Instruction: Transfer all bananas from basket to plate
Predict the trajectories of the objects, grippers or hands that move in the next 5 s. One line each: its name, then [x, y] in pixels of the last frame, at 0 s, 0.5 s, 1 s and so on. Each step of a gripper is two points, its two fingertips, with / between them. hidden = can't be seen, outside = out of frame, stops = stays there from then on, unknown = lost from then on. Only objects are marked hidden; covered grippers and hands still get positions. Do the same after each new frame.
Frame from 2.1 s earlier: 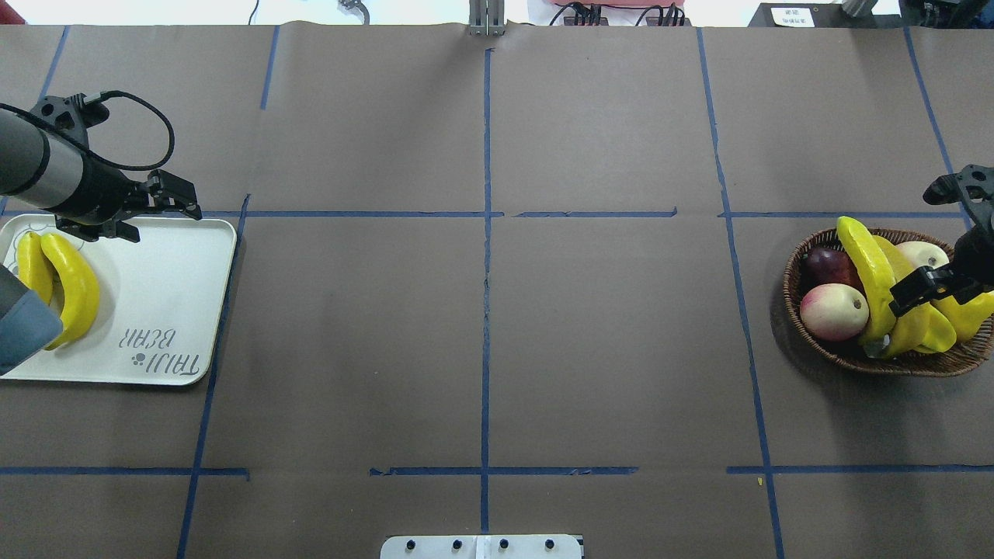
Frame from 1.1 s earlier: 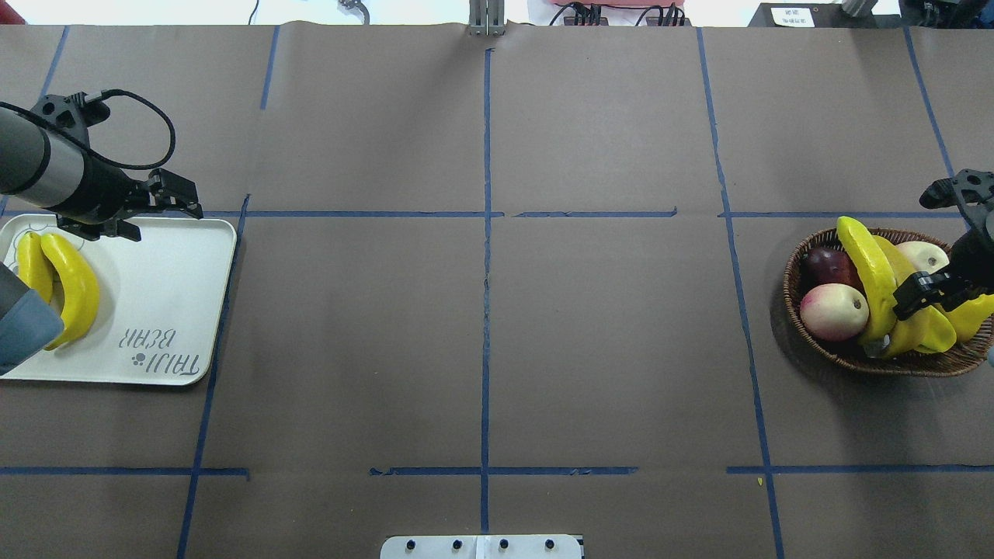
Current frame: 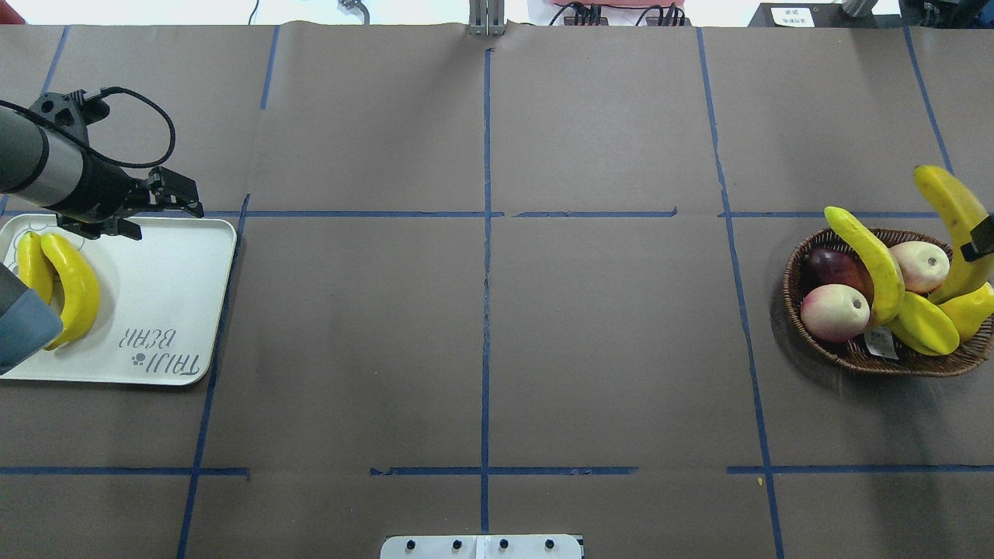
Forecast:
darker yellow banana: [958, 230] [836, 216] [714, 202] [597, 213] [507, 251] [483, 270] [478, 278] [470, 278] [434, 264] [399, 250] [228, 259]
robot's left gripper: [142, 232]/[200, 212] [146, 231]/[203, 211] [164, 223]/[220, 202] [233, 213]/[278, 182] [342, 206]/[381, 163] [412, 210]/[453, 164] [455, 236]/[498, 193] [473, 240]/[503, 212] [480, 232]/[496, 217] [413, 211]/[429, 195] [236, 206]/[253, 195]
robot's right gripper: [962, 256]/[988, 252] [947, 201]/[973, 198] [729, 196]/[754, 198] [582, 242]/[605, 245] [497, 285]/[521, 288] [475, 307]/[499, 309] [468, 309]/[493, 311] [468, 307]/[493, 309] [459, 299]/[507, 306] [484, 276]/[547, 287] [582, 238]/[649, 239]

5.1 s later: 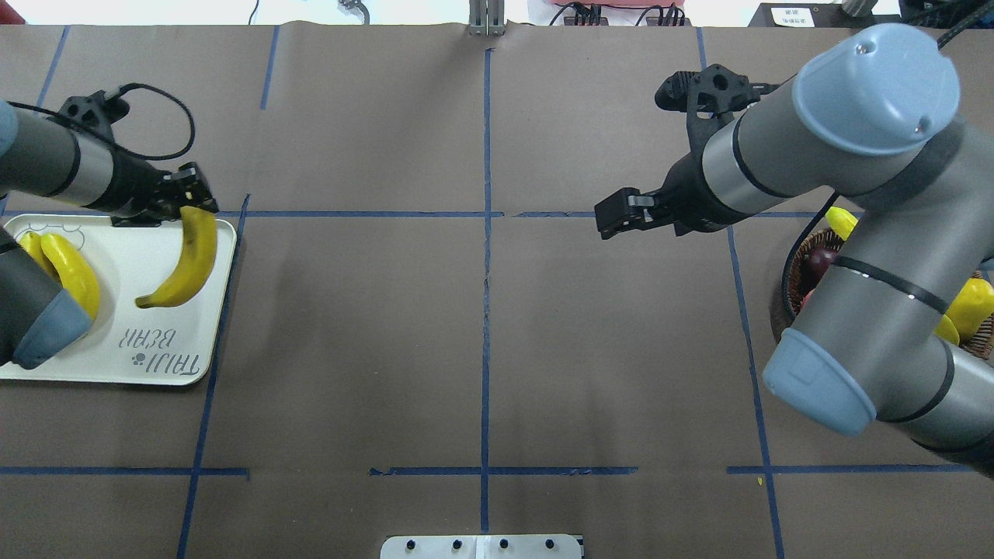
darker yellow banana: [189, 261] [125, 294] [115, 303] [127, 304] stops
robot's left gripper: [201, 216]/[219, 207] [125, 253]/[144, 245] [119, 262]/[139, 254] [95, 268]/[150, 249] [121, 267]/[176, 244] [145, 259]/[197, 232] [158, 255]/[209, 225] [164, 255]/[215, 226] stops
robot's right gripper: [608, 231]/[675, 227] [675, 214]/[741, 202] [690, 218]/[756, 207] [722, 222]/[787, 214] [805, 236]/[868, 227] [862, 244]/[916, 236] [885, 248]/[933, 242] [867, 267]/[914, 259] [865, 274]/[912, 267] [867, 276]/[910, 269] [868, 280]/[901, 274]

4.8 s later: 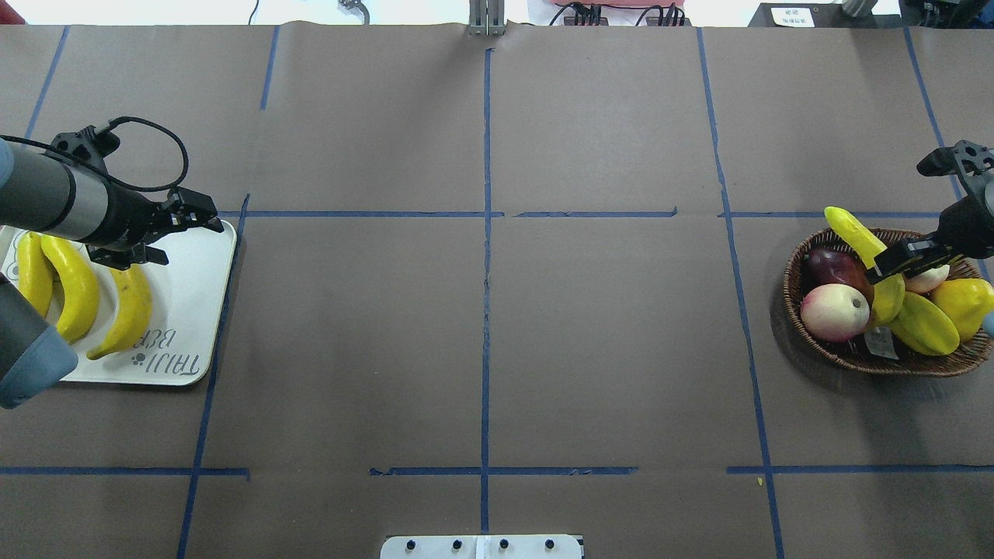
bright yellow banana: [874, 264] [874, 264] [887, 249] [907, 204] [814, 179] [600, 211] [500, 244] [476, 259] [473, 274] [471, 289] [472, 286]
robot's left gripper: [169, 257]/[219, 227] [169, 256]/[220, 227] [169, 256]/[220, 227] [170, 255]/[220, 226] [180, 252]/[231, 224] [227, 229]/[274, 197] [338, 238]/[375, 193] [428, 255]/[468, 210] [439, 250]/[479, 206] [454, 258]/[494, 217] [474, 260]/[496, 239]
robot's right gripper: [868, 278]/[905, 272] [865, 283]/[898, 278] [878, 273]/[896, 270] [927, 219]/[945, 217] [796, 202]/[817, 201] [584, 236]/[606, 238] [478, 277]/[500, 280] [461, 290]/[484, 293] [457, 308]/[481, 311] stops

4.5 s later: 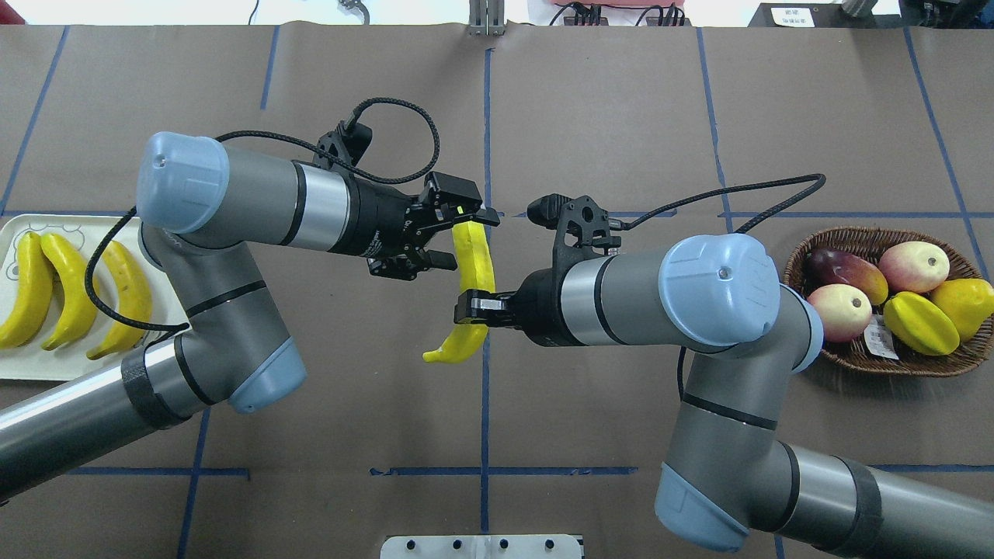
bright yellow banana: [471, 290] [472, 286] [473, 281] [391, 267] [243, 273] [158, 280] [154, 291] [163, 303] stops
robot's left gripper: [456, 259]/[494, 219] [475, 259]/[495, 240] [474, 254]/[489, 239] [405, 214]/[420, 200] [235, 213]/[251, 204] [154, 235]/[173, 230] [152, 259]/[174, 254] [146, 276]/[201, 266] [113, 246]/[179, 242] outside/[12, 200] outside
robot's right gripper: [458, 315]/[482, 318] [458, 314]/[482, 317] [446, 309]/[502, 316] [489, 269]/[553, 282] [600, 212]/[665, 224] [675, 210]/[743, 205] [690, 213]/[757, 207] [708, 206]/[776, 199] [812, 187]/[879, 169] [974, 173]/outside outside

